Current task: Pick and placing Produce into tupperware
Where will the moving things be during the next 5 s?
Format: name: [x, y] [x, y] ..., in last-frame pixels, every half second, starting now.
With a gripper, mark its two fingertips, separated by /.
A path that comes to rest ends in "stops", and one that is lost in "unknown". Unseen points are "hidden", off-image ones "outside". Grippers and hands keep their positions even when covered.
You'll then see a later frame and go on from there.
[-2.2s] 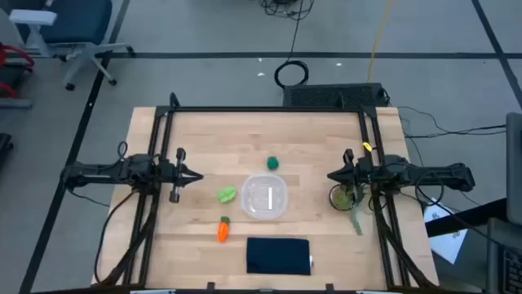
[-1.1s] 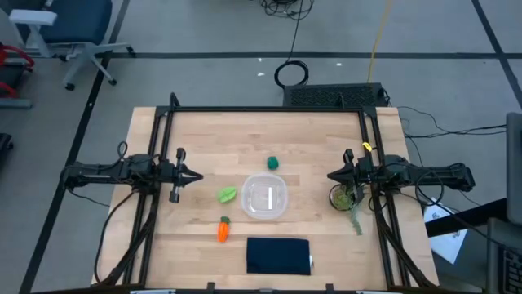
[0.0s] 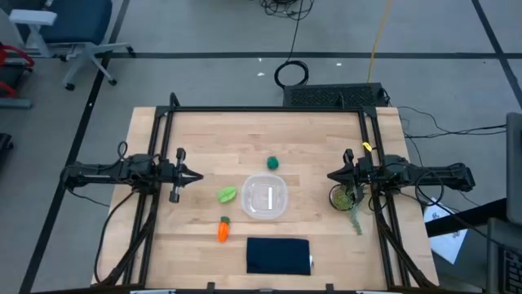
robot's left gripper: [204, 177]/[203, 178] [204, 177]/[203, 178] [204, 177]/[203, 178] [204, 177]/[203, 178] [203, 175]/[203, 177] [202, 170]/[202, 171] [201, 164]/[201, 166] [201, 159]/[201, 161] stops
robot's right gripper: [328, 177]/[328, 177] [328, 177]/[328, 177] [328, 177]/[328, 177] [328, 177]/[328, 177] [328, 177]/[328, 177] [328, 177]/[328, 177] [329, 175]/[329, 175] [320, 163]/[320, 163] [303, 158]/[303, 158] [295, 153]/[295, 153] [287, 148]/[287, 148]

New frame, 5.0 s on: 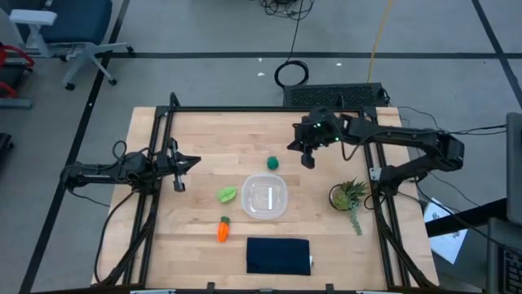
robot's right gripper: [287, 148]/[287, 148] [285, 150]/[285, 150] [280, 143]/[280, 139] [269, 143]/[269, 137] [274, 142]/[273, 140] [283, 153]/[279, 148] [283, 161]/[272, 149] [280, 163]/[270, 150] [277, 168]/[266, 156] stops

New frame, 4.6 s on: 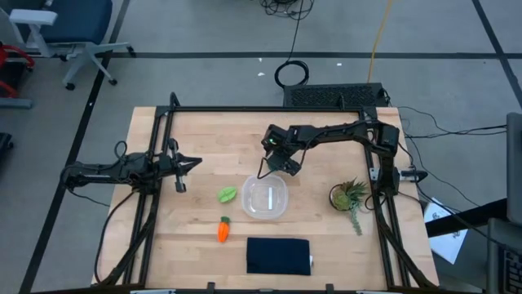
dark green toy vegetable: [272, 163] hidden hidden hidden hidden hidden [273, 157] [262, 173] [260, 190] [257, 195] [256, 196]
robot's right gripper: [275, 169]/[264, 157] [274, 171]/[264, 158] [272, 173]/[264, 162] [272, 169]/[266, 162] [272, 162]/[267, 153] [269, 161]/[265, 150] [273, 165]/[269, 154] [258, 181]/[254, 170] [257, 200]/[252, 190] [255, 204]/[249, 194] [254, 204]/[249, 194]

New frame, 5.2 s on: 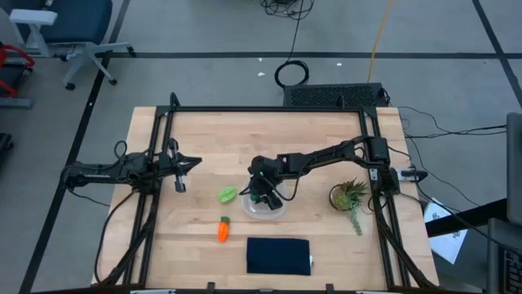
robot's right gripper: [254, 204]/[249, 195] [254, 203]/[249, 193] [253, 204]/[248, 192] [252, 198]/[246, 184] [250, 185]/[249, 182] [255, 159]/[255, 159] [295, 140]/[295, 140] [316, 157]/[316, 157] [319, 165]/[319, 165] [321, 168]/[321, 168] [323, 172]/[323, 172]

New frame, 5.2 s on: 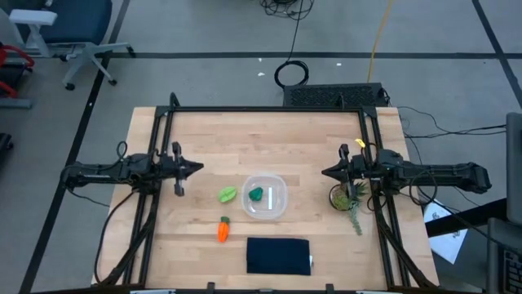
robot's left gripper: [204, 165]/[204, 167] [207, 168]/[207, 170] [214, 166]/[214, 167] [222, 173]/[222, 174] [225, 176]/[225, 177] [222, 188]/[223, 189] [221, 192]/[222, 200] [220, 188]/[224, 204] [221, 182]/[225, 200] [224, 178]/[229, 195] [224, 181]/[230, 197]

